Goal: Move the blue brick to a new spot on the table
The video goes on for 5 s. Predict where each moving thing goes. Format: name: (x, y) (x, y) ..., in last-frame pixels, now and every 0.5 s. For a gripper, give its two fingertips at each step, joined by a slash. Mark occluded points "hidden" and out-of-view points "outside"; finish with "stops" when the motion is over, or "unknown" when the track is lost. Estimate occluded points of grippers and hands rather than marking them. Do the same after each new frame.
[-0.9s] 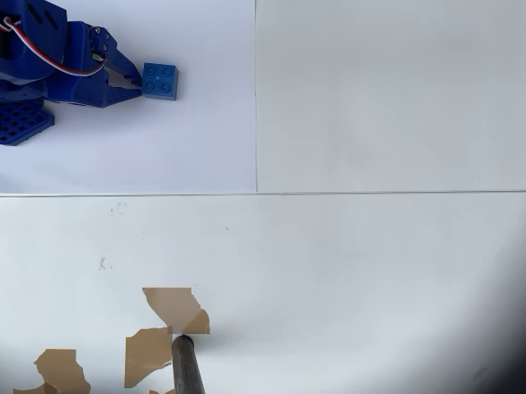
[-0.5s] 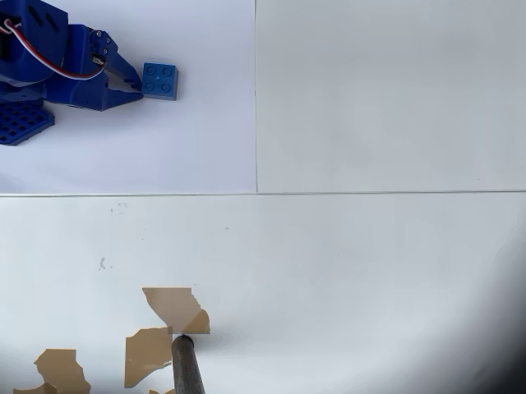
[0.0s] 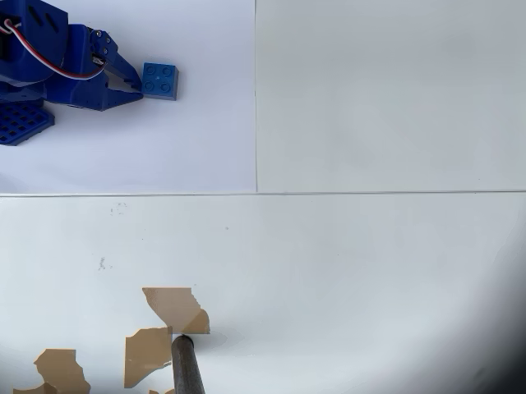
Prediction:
blue toy brick: (160, 81) (160, 81) (160, 81) (160, 81) (160, 81) (161, 82) (165, 104) (140, 196) (58, 263) (52, 270) (52, 270)
gripper: (143, 95)/(143, 94) (143, 95)/(143, 93) (142, 92)/(142, 92) (126, 92)/(126, 92) (155, 113)/(164, 80) (159, 98)/(167, 67) (164, 107)/(172, 88) (128, 212)/(147, 203) (51, 261)/(71, 260) (40, 258)/(69, 254) (121, 126)/(121, 126)

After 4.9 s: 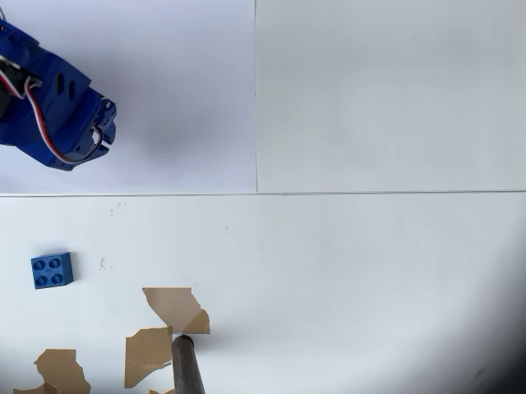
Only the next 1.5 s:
gripper: (106, 153)/(106, 152) (151, 87)/(151, 87) (141, 97)/(141, 96) (144, 95)/(145, 91)

